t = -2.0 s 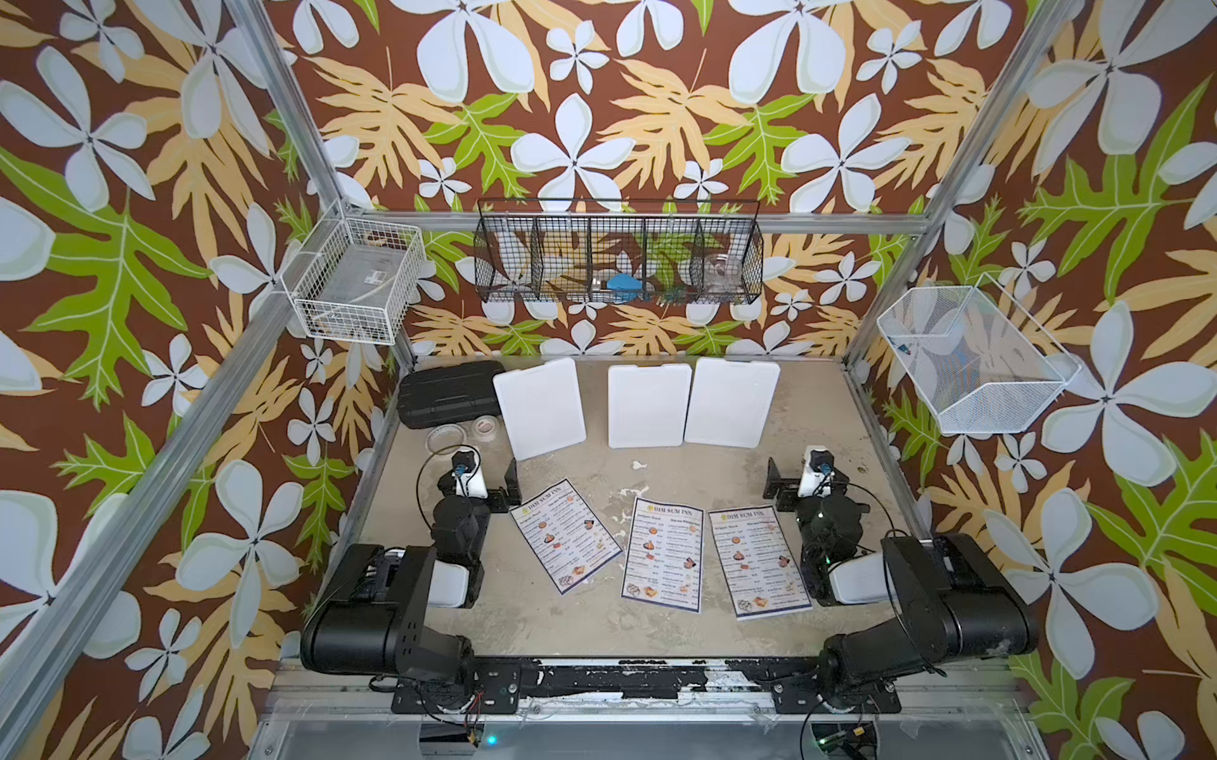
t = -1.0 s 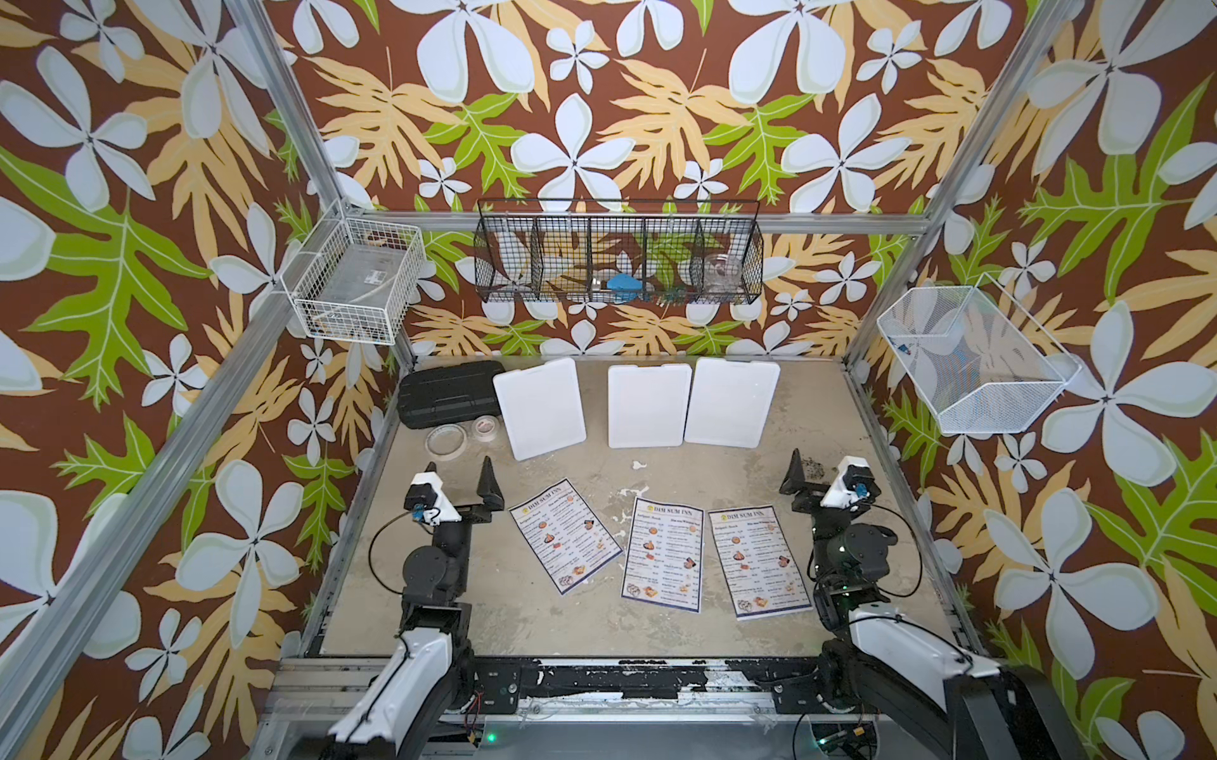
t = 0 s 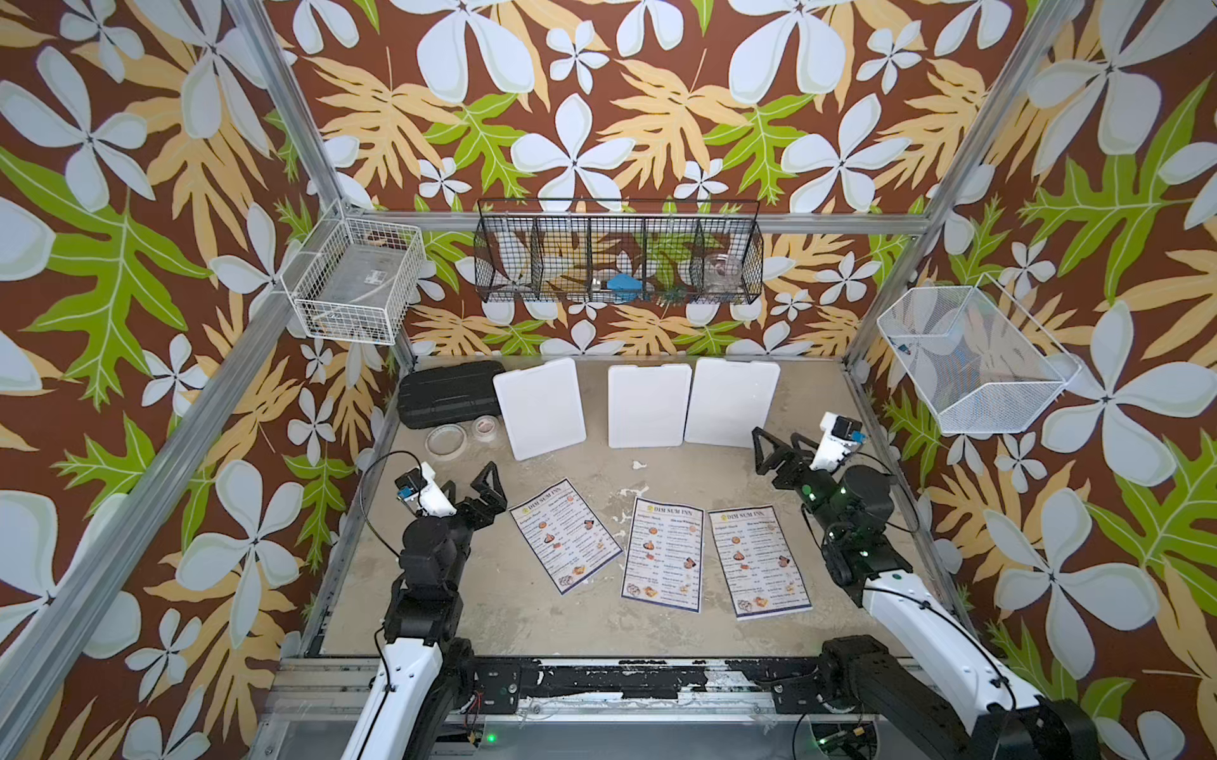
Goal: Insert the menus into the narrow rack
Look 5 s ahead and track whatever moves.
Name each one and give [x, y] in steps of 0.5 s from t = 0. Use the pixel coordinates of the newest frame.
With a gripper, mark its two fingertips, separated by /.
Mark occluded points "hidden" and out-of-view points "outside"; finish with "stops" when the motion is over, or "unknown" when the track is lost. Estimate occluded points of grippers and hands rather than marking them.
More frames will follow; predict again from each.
white narrow rack: [540, 408] [540, 408] [540, 408] [540, 408] [552, 407] [557, 407] [555, 411] [548, 426] [562, 465] [587, 484] [604, 479]
robot's left gripper: [455, 483]/[494, 466] [486, 482]/[519, 468] [484, 444]/[514, 435] [499, 421]/[523, 416] [513, 406]/[529, 403] [516, 401]/[532, 400] [528, 398]/[536, 397] [525, 425]/[530, 424] [536, 453]/[541, 454] [563, 466]/[567, 468] [581, 461]/[585, 464]
robot's right gripper: [755, 430]/[791, 435] [666, 476]/[696, 461] [673, 482]/[704, 466] [689, 491]/[722, 473] [688, 495]/[719, 475] [687, 496]/[718, 476] [686, 498]/[717, 477] [688, 497]/[719, 476] [691, 498]/[721, 477] [696, 495]/[725, 476] [700, 495]/[731, 477]

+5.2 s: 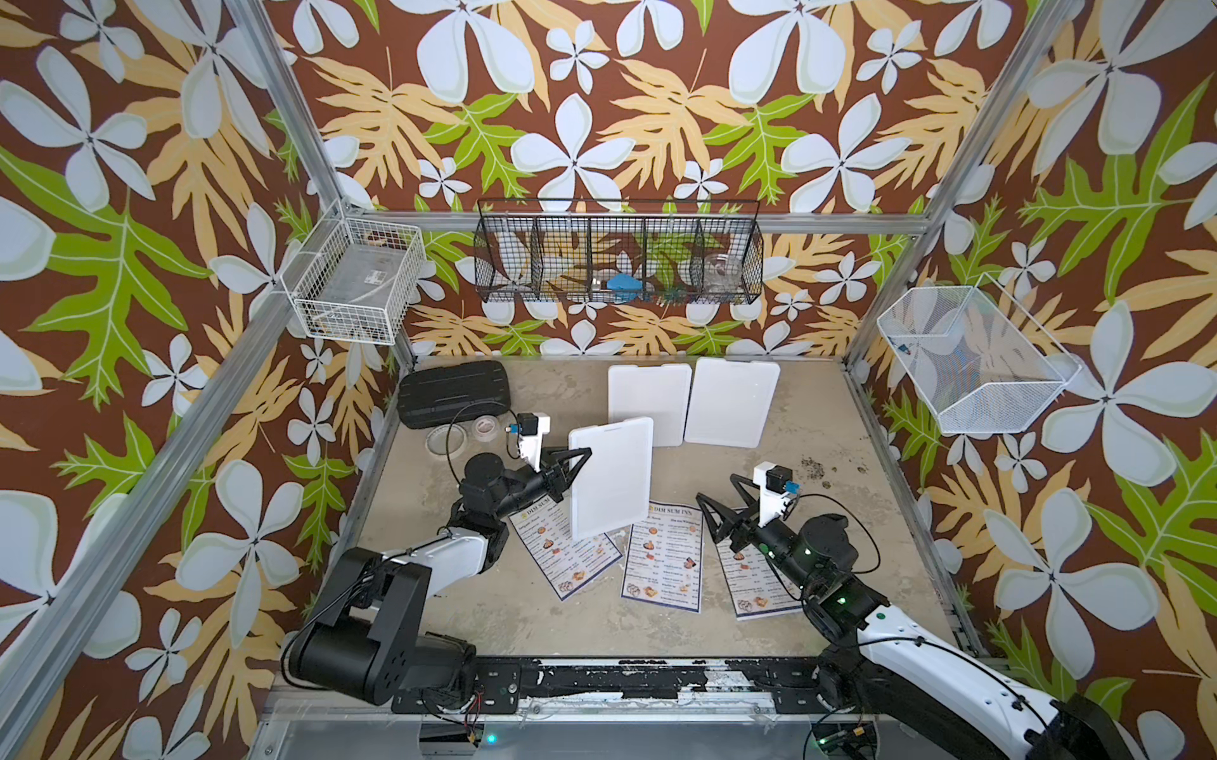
white narrow rack: [610, 477] [609, 460] [608, 447] [605, 448] [605, 448] [602, 451] [601, 458] [619, 454] [638, 451] [648, 450] [648, 450]
robot's left gripper: [586, 449]/[589, 451] [588, 428]/[592, 430] [583, 436]/[592, 440] [565, 450]/[585, 456] [560, 452]/[582, 458] [563, 449]/[583, 455] [569, 448]/[589, 454] [591, 438]/[609, 444] [619, 442]/[637, 448] [598, 440]/[632, 451] [507, 468]/[549, 458]
robot's right gripper: [698, 495]/[730, 478] [687, 487]/[720, 475] [669, 476]/[693, 470] [659, 472]/[686, 462] [624, 453]/[652, 432] [614, 456]/[633, 431] [626, 475]/[643, 450] [645, 455]/[669, 440] [662, 464]/[687, 450] [683, 464]/[714, 453] [725, 468]/[761, 480]

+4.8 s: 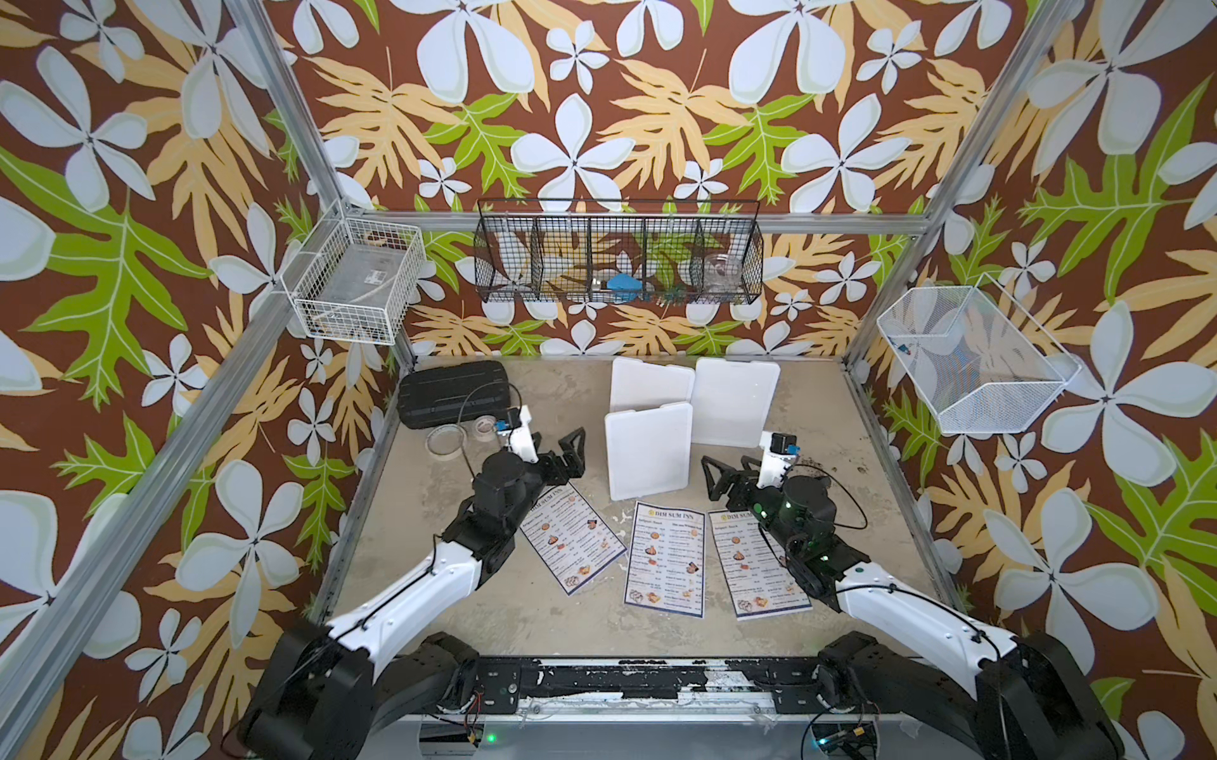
robot's left gripper: [542, 436]/[584, 432] [516, 508]/[555, 500] [553, 532]/[584, 532] [587, 544]/[614, 548] [596, 545]/[623, 549] [603, 547]/[628, 551] [608, 547]/[633, 552] [621, 544]/[643, 548] stops
robot's right gripper: [704, 459]/[741, 459] [734, 484]/[769, 496] [695, 528]/[733, 529] [694, 541]/[729, 542] [689, 546]/[723, 546] [689, 548]/[723, 548] [691, 549]/[727, 549] [688, 544]/[720, 544] [676, 539]/[704, 538] [665, 543]/[687, 542] [669, 548]/[680, 546]

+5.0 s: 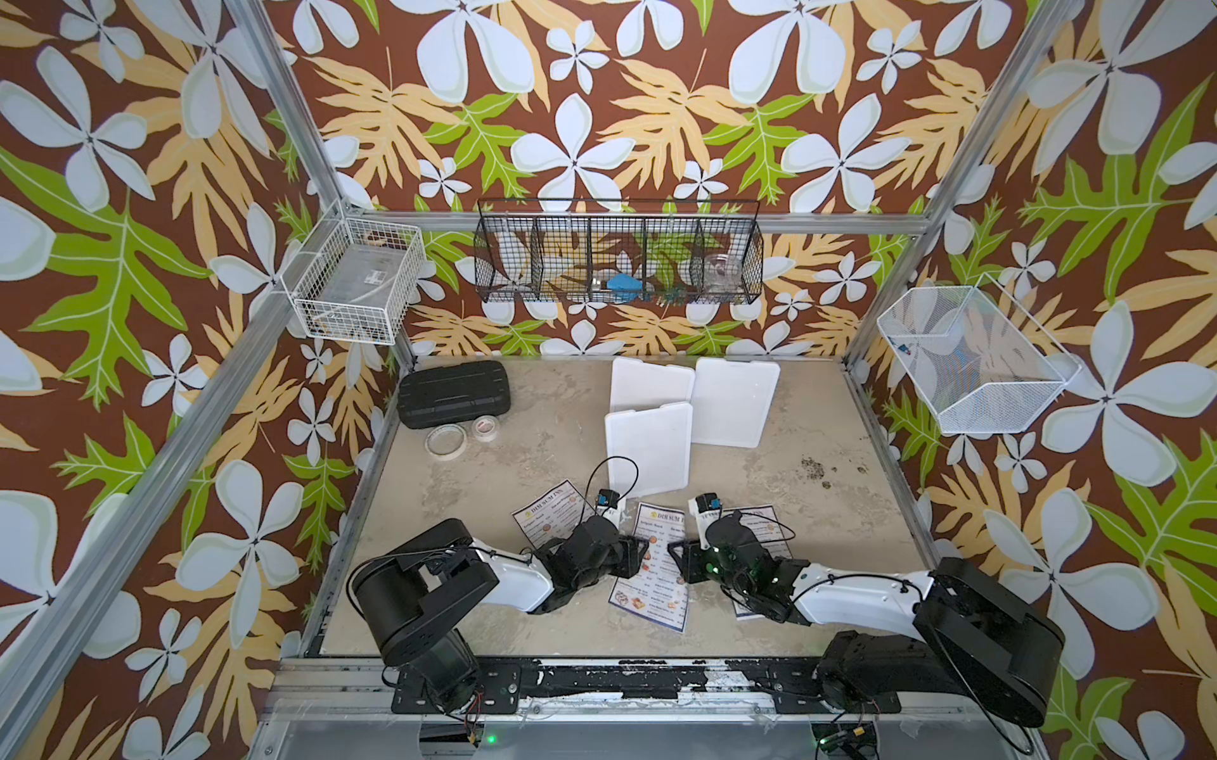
printed paper menu: [652, 568] [658, 553] [663, 538] [666, 531] [667, 528] [667, 526] [664, 514] [664, 510] [668, 513] stops
robot's left gripper: [627, 540]/[648, 545] [625, 516]/[648, 520] [610, 502]/[633, 511] [602, 515]/[624, 532] [619, 517]/[636, 536] [646, 522]/[649, 527] [646, 519]/[647, 521] stops
robot's right gripper: [669, 548]/[680, 546] [671, 528]/[676, 526] [677, 520]/[684, 516] [690, 508]/[696, 503] [687, 512]/[692, 506] [681, 511]/[686, 505] [689, 514]/[718, 487] [683, 544]/[697, 503] [684, 545]/[694, 500] [687, 532]/[694, 501] [692, 505]/[692, 503]

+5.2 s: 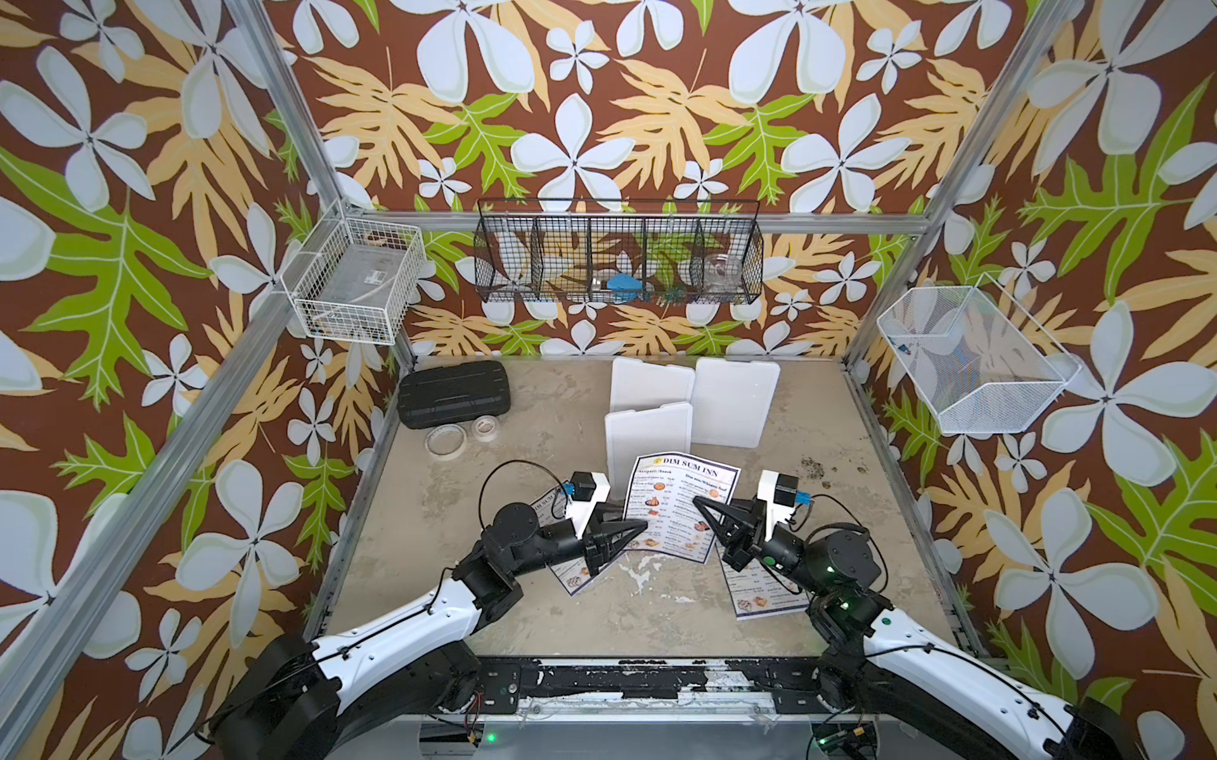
printed paper menu: [679, 505] [684, 489] [689, 484] [686, 478] [679, 466] [678, 457] [677, 450] [674, 437] [668, 403] [662, 371] [656, 350]
robot's left gripper: [640, 512]/[646, 524] [633, 510]/[640, 525] [633, 509]/[633, 510] [631, 501]/[631, 503] [623, 488]/[624, 490] [621, 480]/[622, 481] [618, 471]/[619, 472] [616, 465]/[617, 466] [612, 432]/[613, 433] [613, 401]/[614, 402] [605, 382]/[606, 383]
robot's right gripper: [695, 498]/[695, 496] [701, 481]/[702, 480] [702, 487]/[709, 470] [701, 486]/[712, 465] [696, 487]/[709, 456] [691, 467]/[697, 451] [697, 456]/[701, 446] [699, 441]/[699, 440] [690, 397]/[691, 396] [682, 359]/[683, 358] [670, 342]/[670, 342]

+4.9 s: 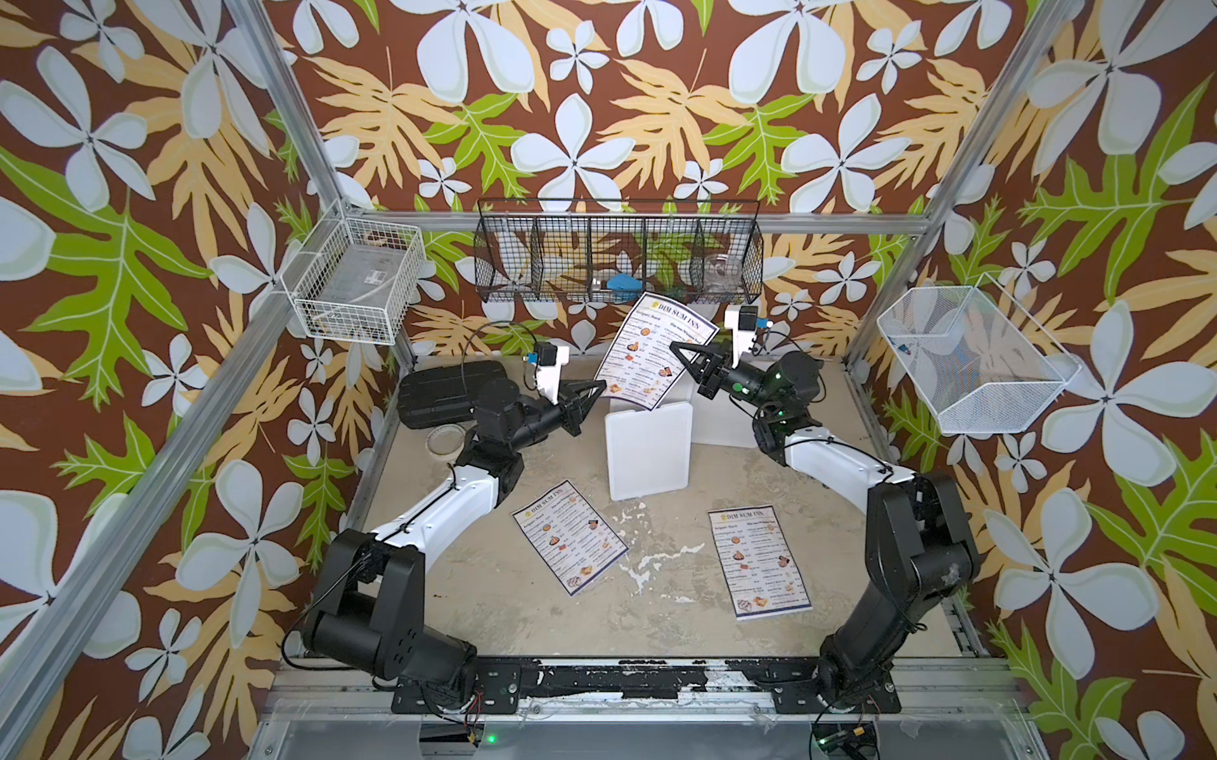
robot's left gripper: [604, 382]/[605, 383] [606, 379]/[607, 379] [606, 375]/[607, 375] [607, 379]/[608, 380] [607, 382]/[608, 383] [607, 382]/[608, 383] [606, 379]/[607, 380] [608, 381]/[608, 381] [608, 382]/[609, 382] [601, 382]/[615, 389] [587, 414]/[606, 423]

